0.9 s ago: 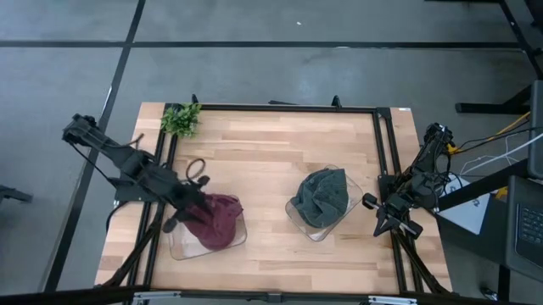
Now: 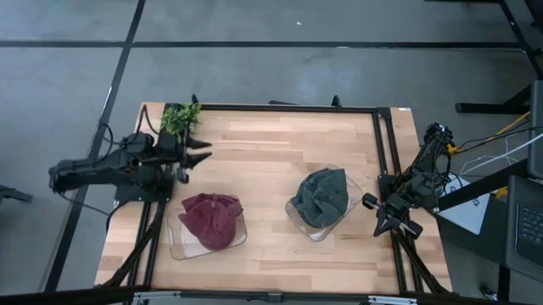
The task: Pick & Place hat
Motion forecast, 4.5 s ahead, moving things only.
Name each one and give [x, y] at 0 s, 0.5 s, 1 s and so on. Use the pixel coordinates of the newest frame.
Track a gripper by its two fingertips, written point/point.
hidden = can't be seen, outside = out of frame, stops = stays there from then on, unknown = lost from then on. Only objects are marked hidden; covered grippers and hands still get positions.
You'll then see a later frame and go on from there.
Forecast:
robot's left gripper: [212, 145]/[212, 153] [203, 123]/[205, 129] [199, 119]/[202, 124] [205, 128]/[208, 132] [209, 136]/[211, 140] stops

